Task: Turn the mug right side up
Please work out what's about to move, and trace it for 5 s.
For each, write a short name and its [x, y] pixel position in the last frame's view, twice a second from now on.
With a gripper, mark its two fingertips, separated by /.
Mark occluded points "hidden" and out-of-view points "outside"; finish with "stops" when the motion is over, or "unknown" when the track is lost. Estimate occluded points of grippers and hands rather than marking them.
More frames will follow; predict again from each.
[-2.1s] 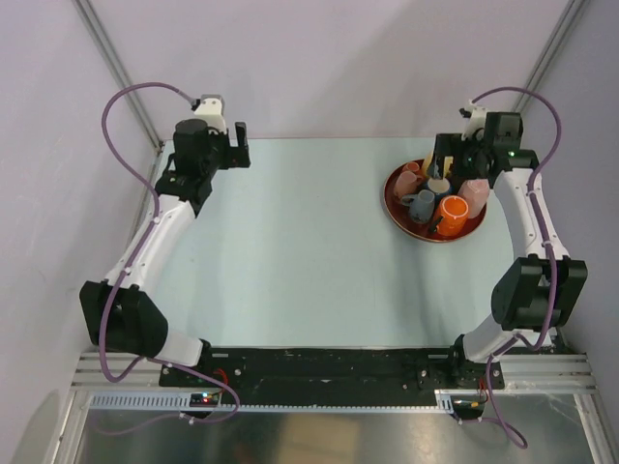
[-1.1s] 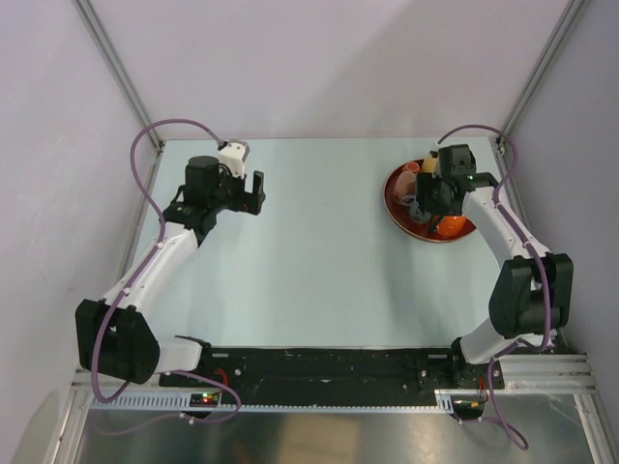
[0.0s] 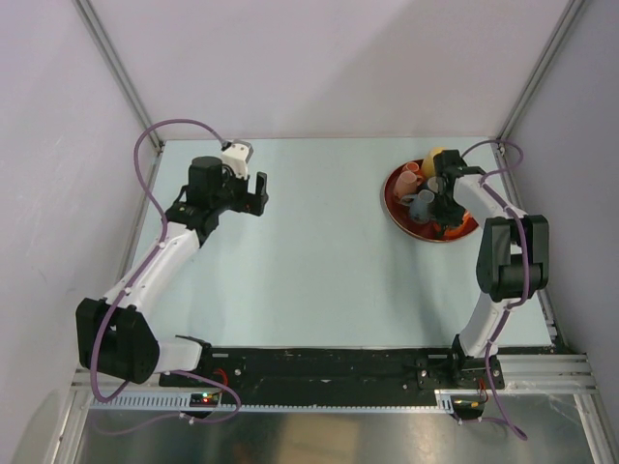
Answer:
large orange mug: [452, 217] [451, 216] [424, 202] [357, 141] [320, 121] [309, 123] [292, 137] [250, 179] [230, 205] [234, 202] [237, 198]
robot's left gripper: [236, 187]/[266, 197] [238, 188]/[268, 198] [248, 178]/[277, 187] [281, 129]/[303, 138] [295, 130]/[307, 136] [300, 126]/[300, 126] [294, 133]/[294, 133] [254, 182]/[254, 182] [241, 203]/[241, 203] [245, 201]/[245, 201] [243, 195]/[252, 193]
robot's right gripper: [444, 226]/[451, 229] [447, 233]/[450, 234] [432, 226]/[435, 227] [361, 167]/[363, 167] [322, 147]/[323, 146] [312, 144]/[313, 143] [308, 165]/[322, 155] [363, 175]/[384, 165] [376, 189]/[400, 181] [390, 204]/[416, 199] [414, 203]/[442, 201]

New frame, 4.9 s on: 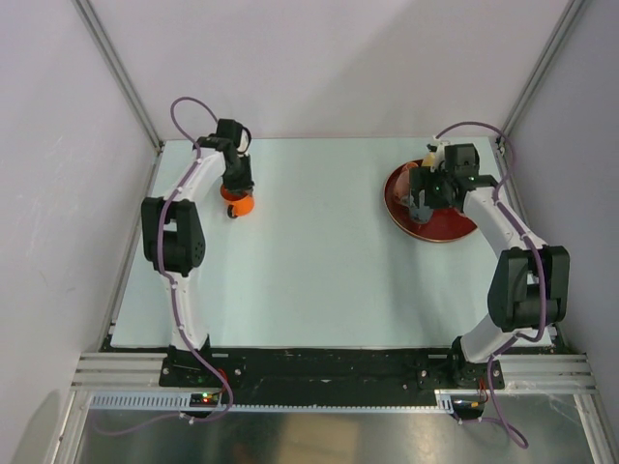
grey-blue mug: [421, 206] [421, 206] [421, 208] [422, 211] [417, 216] [413, 211] [413, 210] [413, 210] [414, 209] [404, 190] [340, 121]
robot's left gripper: [243, 196]/[250, 195] [241, 190]/[258, 187] [237, 180]/[256, 178] [237, 182]/[256, 181] [237, 183]/[257, 182] [240, 182]/[259, 181] [241, 182]/[260, 181] [240, 185]/[259, 184] [240, 184]/[259, 184] [252, 172]/[274, 173] [283, 124]/[295, 129]
robot's right gripper: [409, 203]/[438, 202] [420, 202]/[448, 203] [420, 189]/[441, 195] [422, 198]/[438, 202] [416, 204]/[431, 203] [394, 200]/[418, 188] [404, 200]/[431, 200] [406, 212]/[425, 214] [415, 219]/[419, 220] [406, 201]/[410, 201] [341, 134]/[343, 133]

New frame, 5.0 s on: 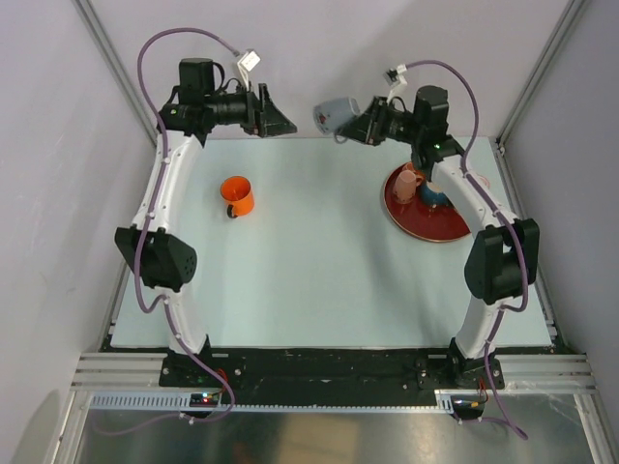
grey-blue mug: [336, 116] [313, 108] [304, 112] [279, 154] [227, 227] [223, 241] [227, 240] stops
small salmon mug: [405, 188] [405, 188] [405, 188] [405, 188] [405, 188] [405, 188] [405, 188] [405, 188] [405, 188] [403, 193] [404, 202]
robot's left gripper: [284, 124]/[296, 128] [296, 115]/[304, 115] [304, 109]/[304, 109] [282, 151]/[282, 151] [238, 223]/[238, 223] [235, 239]/[235, 239] [237, 237]/[242, 237] [227, 225]/[247, 225] [229, 209]/[251, 212] [245, 208]/[265, 214] [247, 210]/[267, 215]
robot's right gripper: [338, 131]/[340, 131] [315, 124]/[316, 124] [304, 130]/[308, 129] [335, 164]/[351, 161] [363, 184]/[384, 176] [373, 193]/[395, 188] [385, 193]/[412, 189] [393, 194]/[421, 191] [395, 186]/[411, 168] [390, 195]/[407, 179] [397, 201]/[416, 188]

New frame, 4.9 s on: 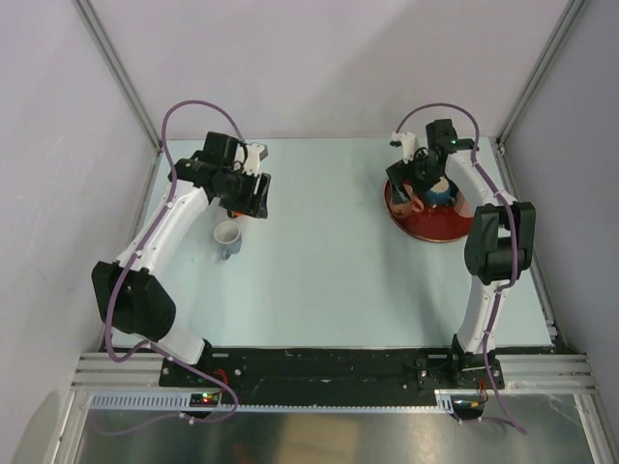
small salmon mug: [404, 202] [405, 201] [398, 192] [377, 154] [334, 121] [319, 111] [303, 132] [285, 176] [273, 228] [266, 238] [265, 242]
robot's left gripper: [247, 209]/[266, 215] [249, 210]/[268, 216] [251, 204]/[270, 211] [261, 150]/[281, 154] [291, 126]/[304, 126] [305, 114]/[311, 114] [308, 118]/[308, 118] [284, 155]/[284, 155] [278, 230]/[278, 230] [270, 244]/[270, 244] [277, 239]/[277, 239]
robot's right gripper: [394, 203]/[414, 190] [406, 208]/[418, 198] [411, 209]/[412, 208] [385, 168]/[387, 168] [342, 135]/[343, 135] [323, 128]/[323, 127] [304, 146]/[309, 143] [360, 164]/[373, 164] [372, 176]/[391, 178] [374, 186]/[396, 186] [376, 189]/[398, 187]

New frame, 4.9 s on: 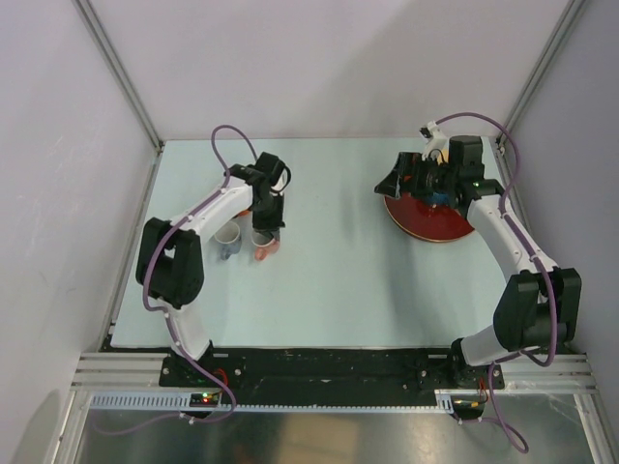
tall pale pink mug: hidden hidden [473, 196] [473, 196] [472, 196] [449, 206] [445, 208] [443, 208] [440, 207] [422, 197] [358, 131]
dark blue mug: [437, 191] [437, 191] [437, 191] [437, 191] [437, 191] [425, 191] stops
robot's left gripper: [277, 238]/[277, 238] [270, 242]/[270, 242] [263, 236]/[281, 236] [256, 199]/[283, 201] [265, 177]/[291, 186] [267, 177]/[292, 187] [268, 177]/[293, 188] [267, 180]/[291, 192] [267, 180]/[291, 194] [269, 169]/[294, 182] [269, 120]/[290, 121]
robot's right gripper: [376, 189]/[398, 187] [378, 188]/[400, 187] [381, 188]/[403, 188] [443, 178]/[470, 180] [464, 185]/[492, 183] [439, 203]/[464, 207] [457, 195]/[478, 187] [457, 213]/[468, 196] [456, 221]/[457, 219] [435, 215]/[437, 212] [360, 144]/[361, 143]

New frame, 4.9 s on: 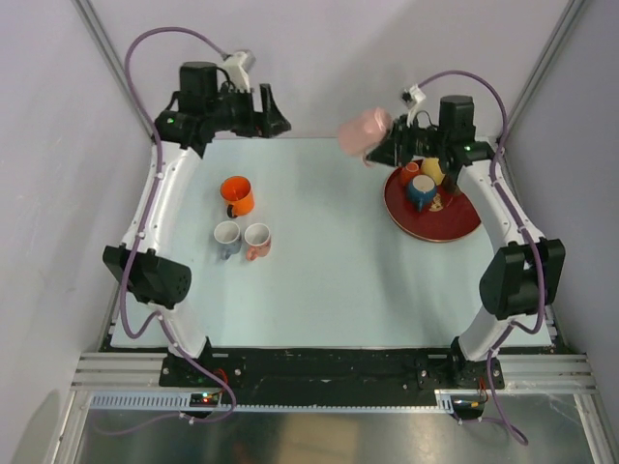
tall pale pink mug: [365, 133] [319, 113] [311, 115] [289, 143] [274, 179] [268, 194] [265, 201] [266, 201] [268, 199] [269, 195] [270, 191]
robot's left gripper: [266, 124]/[291, 126] [297, 123]/[305, 119] [303, 116]/[303, 116] [293, 136]/[293, 136] [279, 177]/[279, 177] [274, 191]/[274, 191] [278, 200]/[278, 200] [275, 198]/[282, 197] [274, 194]/[282, 193] [273, 183]/[282, 183] [273, 183]/[283, 183]
robot's right gripper: [367, 156]/[369, 155] [320, 138]/[321, 137] [308, 141]/[310, 139] [328, 176]/[339, 171] [369, 181]/[385, 178] [369, 186]/[387, 184] [376, 186]/[394, 183] [378, 186]/[396, 183] stops

